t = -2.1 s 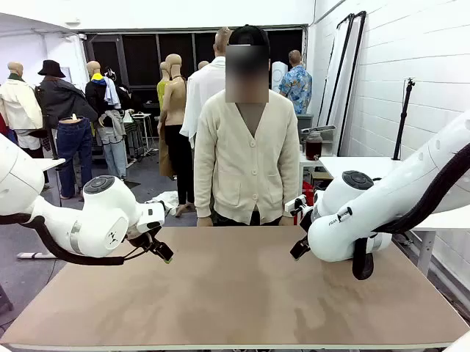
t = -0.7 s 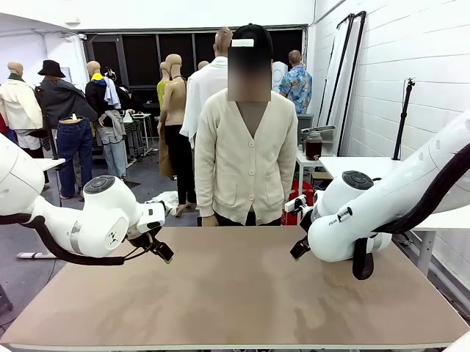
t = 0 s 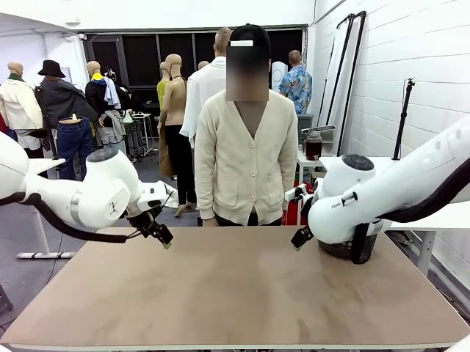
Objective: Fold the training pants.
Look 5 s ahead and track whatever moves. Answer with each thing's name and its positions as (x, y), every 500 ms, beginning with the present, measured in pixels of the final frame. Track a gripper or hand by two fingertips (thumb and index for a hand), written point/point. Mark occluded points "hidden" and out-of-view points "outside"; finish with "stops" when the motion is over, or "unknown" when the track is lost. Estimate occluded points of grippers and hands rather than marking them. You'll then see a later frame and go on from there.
gray training pants: (349, 219) (349, 219) (349, 219) (349, 219) (349, 219) (349, 219) (349, 217) (349, 212) (348, 191) (335, 137) (301, 149)
hand on the left: (218, 233)/(214, 242) (219, 234)/(214, 243) (219, 234)/(214, 243) (219, 233)/(216, 242) (230, 229)/(227, 237) (250, 211)/(249, 219) (253, 203)/(253, 212) (253, 204)/(253, 213) (257, 184)/(262, 193) (269, 134)/(273, 140) (279, 105)/(283, 107)
hand on the right: (282, 226)/(283, 235) (283, 229)/(286, 238) (283, 230)/(286, 239) (285, 231)/(289, 240) (297, 216)/(302, 224) (319, 186)/(328, 191) (345, 205)/(352, 211) (346, 191)/(354, 196) (345, 150)/(353, 154) (332, 70)/(339, 68) (292, 77)/(292, 86)
robot's left gripper: (168, 248)/(149, 237) (167, 231)/(147, 221) (168, 220)/(148, 209) (167, 212)/(148, 201) stops
robot's right gripper: (315, 237)/(296, 249) (320, 216)/(300, 228) (322, 201)/(302, 214) (323, 195)/(303, 208) stops

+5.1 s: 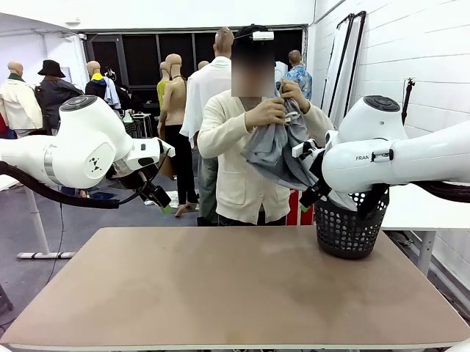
gray training pants: (293, 155) (277, 132) (261, 108) (253, 115) (250, 143) (248, 171) (246, 185) (244, 188) (242, 189) (239, 177) (236, 165)
hand on the left: (281, 101)/(285, 102) outside outside outside outside (242, 134)/(243, 141) (233, 137)/(234, 146) (220, 143)/(220, 154) (206, 142)/(206, 156) (196, 121)/(197, 136) (185, 100)/(189, 116)
hand on the right: (283, 84)/(281, 95) (288, 99)/(298, 101) (293, 115)/(314, 106) (289, 123)/(309, 115) (278, 127)/(288, 125) (268, 131)/(268, 135) (268, 140)/(266, 148) (275, 153)/(275, 164) (282, 157)/(283, 170) (286, 127)/(285, 139) (291, 98)/(287, 109)

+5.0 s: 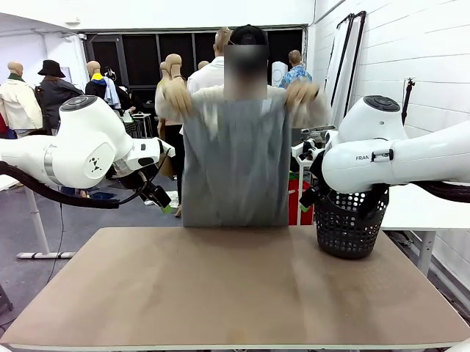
gray training pants: (236, 165) (238, 180) (223, 78) (236, 131) (231, 152) (250, 174) (243, 172) (239, 172) (241, 172) (249, 180) (252, 179)
hand on the left: (185, 100)/(189, 116) (193, 111)/(196, 123) outside (190, 40)/(187, 56) (186, 72)/(181, 73) (218, 140)/(214, 151) (205, 119)/(200, 132) (197, 107)/(190, 120) (197, 105)/(193, 116) (231, 109)/(226, 117) (244, 111)/(242, 116)
hand on the right: (291, 98)/(287, 109) (293, 114)/(292, 124) (303, 9)/(302, 2) (310, 53)/(308, 47) (289, 73)/(288, 67) (271, 106)/(268, 115) (289, 114)/(287, 124) (299, 123)/(297, 135) (290, 114)/(286, 124) (261, 115)/(265, 121) (256, 119)/(256, 124)

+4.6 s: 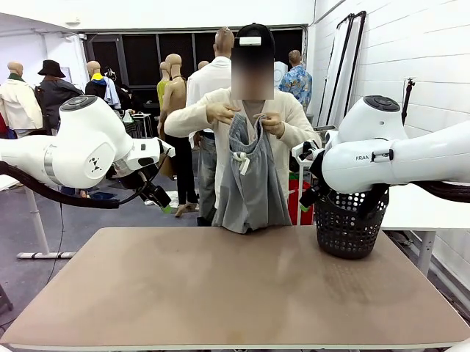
gray training pants: (251, 182) (253, 178) (256, 176) (246, 174) (235, 168) (225, 153) (229, 161) (232, 165) (238, 168) (245, 169) (238, 169)
hand on the left: (239, 110)/(234, 117) (246, 111)/(244, 116) (239, 128)/(241, 138) (239, 119)/(240, 128) (236, 96)/(236, 105) (229, 70)/(226, 78) (231, 84)/(226, 95) (239, 94)/(235, 104) (237, 103)/(236, 112) (223, 104)/(226, 103) (235, 103)/(235, 106)
hand on the right: (255, 117)/(261, 121) (257, 120)/(255, 124) (264, 122)/(259, 127) (256, 116)/(253, 121) (249, 140)/(245, 145) (256, 178)/(249, 184) (265, 180)/(261, 192) (259, 136)/(254, 144) (255, 101)/(249, 105) (253, 101)/(248, 106) (249, 103)/(243, 108)

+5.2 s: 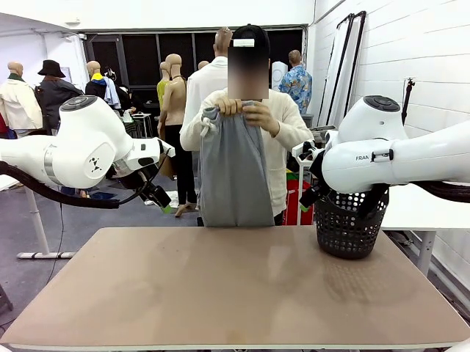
gray training pants: (234, 169) (229, 166) (225, 163) (233, 166) (232, 166) (232, 166) (229, 162) (230, 162) (230, 166) stops
hand on the left: (242, 104)/(239, 113) (244, 100)/(242, 109) (239, 97)/(237, 105) (245, 100)/(243, 109) (241, 101)/(241, 111) (238, 102)/(239, 114) (233, 94)/(232, 104) (236, 94)/(233, 103) (237, 99)/(234, 109) (242, 100)/(239, 112) (241, 106)/(237, 118)
hand on the right: (249, 103)/(242, 109) (258, 175)/(249, 186) (253, 210)/(243, 221) (268, 156)/(265, 161) (269, 142)/(268, 142) (271, 127)/(272, 122) (285, 180)/(289, 192) (295, 208)/(300, 218) (299, 218)/(303, 226) (301, 218)/(305, 226) (296, 219)/(300, 228)

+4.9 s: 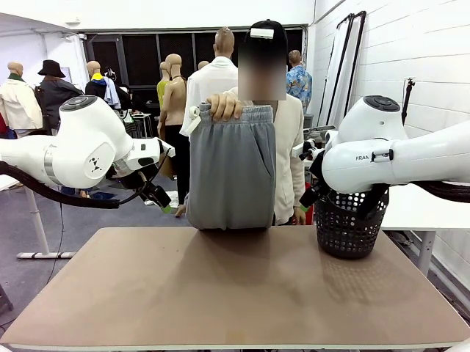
robot's left gripper: (167, 210)/(147, 198) (164, 209)/(148, 195) (156, 208)/(148, 190) (152, 209)/(148, 190) (154, 209)/(150, 189) (157, 204)/(157, 184) (169, 202)/(172, 183) (169, 201)/(171, 182) (173, 198)/(175, 179) (181, 193)/(184, 174) (186, 191)/(189, 171)
robot's right gripper: (323, 195)/(304, 208) (322, 189)/(305, 204) (314, 186)/(303, 204) (309, 187)/(300, 205) (307, 186)/(299, 204) (296, 181)/(289, 198) (290, 176)/(285, 193) (290, 178)/(285, 195) (283, 177)/(280, 194) (279, 176)/(277, 192) (276, 172)/(274, 189)

